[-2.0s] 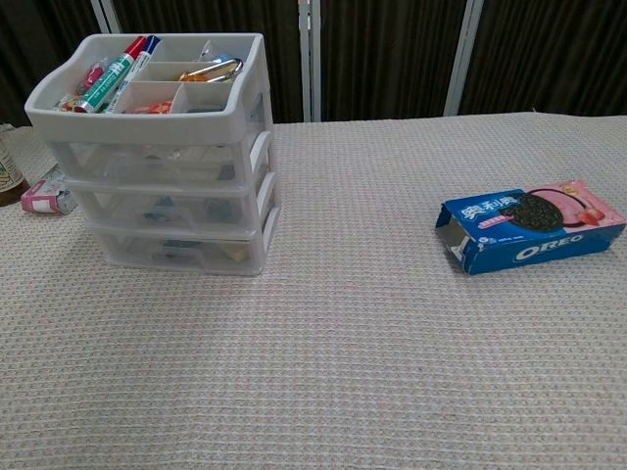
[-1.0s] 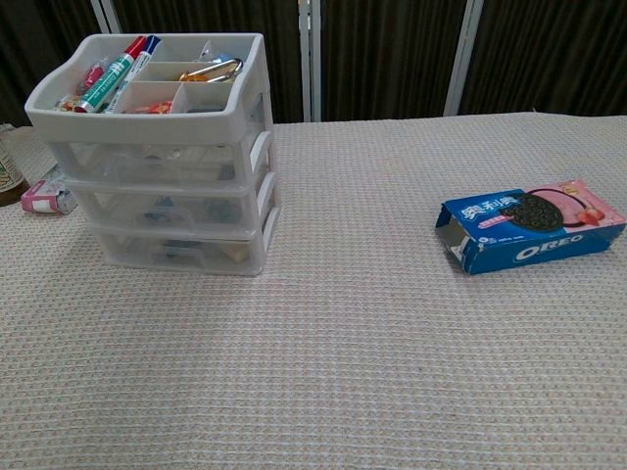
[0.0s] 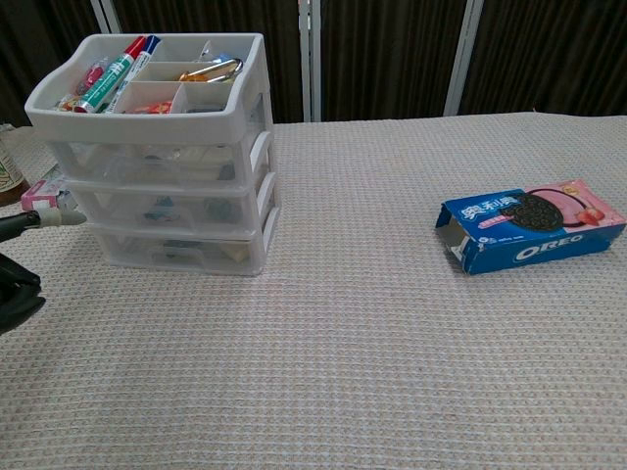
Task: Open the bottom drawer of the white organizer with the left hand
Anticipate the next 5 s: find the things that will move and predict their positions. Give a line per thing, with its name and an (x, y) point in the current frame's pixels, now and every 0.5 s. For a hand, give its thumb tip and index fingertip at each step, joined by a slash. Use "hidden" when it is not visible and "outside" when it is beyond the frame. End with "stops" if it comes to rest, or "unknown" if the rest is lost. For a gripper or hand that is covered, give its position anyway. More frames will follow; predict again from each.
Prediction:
clear plastic drawer: (168, 199) (168, 199) (168, 199) (168, 199) (169, 199) (171, 200) (168, 205) (162, 215) stops
white die: hidden hidden hidden hidden hidden hidden (177, 198) (172, 209) stops
left robot hand: (43, 300)/(86, 217) (105, 288)/(136, 217) (145, 285)/(174, 224) (161, 283)/(188, 224) (171, 285)/(195, 229) (174, 286)/(198, 233) (164, 294)/(194, 242) (133, 302)/(175, 262) (77, 279)/(121, 224) (55, 239)/(98, 173) (70, 249)/(107, 213)

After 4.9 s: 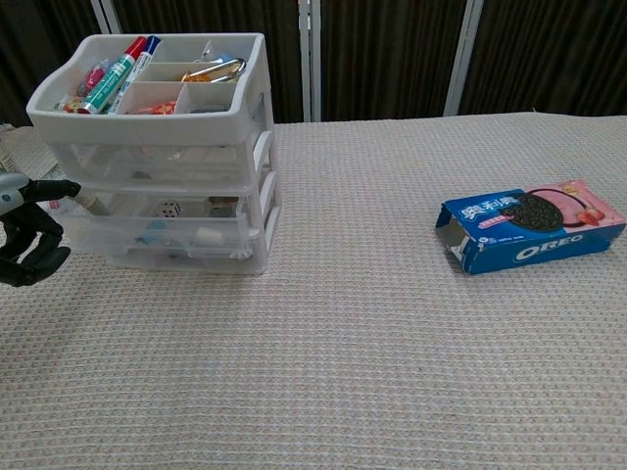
clear plastic drawer: (162, 215) (160, 218) (151, 233) (139, 249) stops
white die: (170, 210) (168, 214) (158, 235) (146, 256) (144, 258) stops
left robot hand: (69, 249)/(106, 213) (71, 256)/(108, 220) (60, 275)/(96, 254) (36, 294)/(75, 275) (29, 293)/(76, 256) (17, 268)/(64, 185) (60, 244)/(96, 188) (93, 258)/(125, 220) (108, 266)/(149, 230) (119, 269)/(154, 242) (123, 270)/(150, 250)

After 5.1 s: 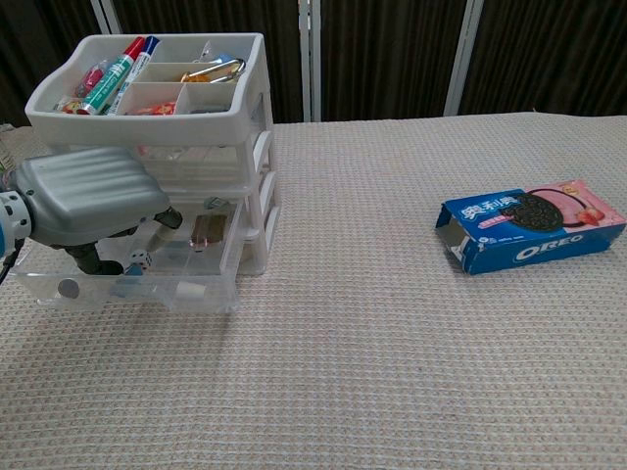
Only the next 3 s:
white die: (141, 259) (138, 263) (129, 241) (72, 205) (5, 200) hidden (34, 321)
left robot hand: (122, 269)/(148, 251) (127, 267)/(146, 257) (120, 244)/(138, 232) (62, 210)/(82, 194) (0, 229)/(6, 207) (0, 276)/(9, 243) (0, 294)/(24, 255)

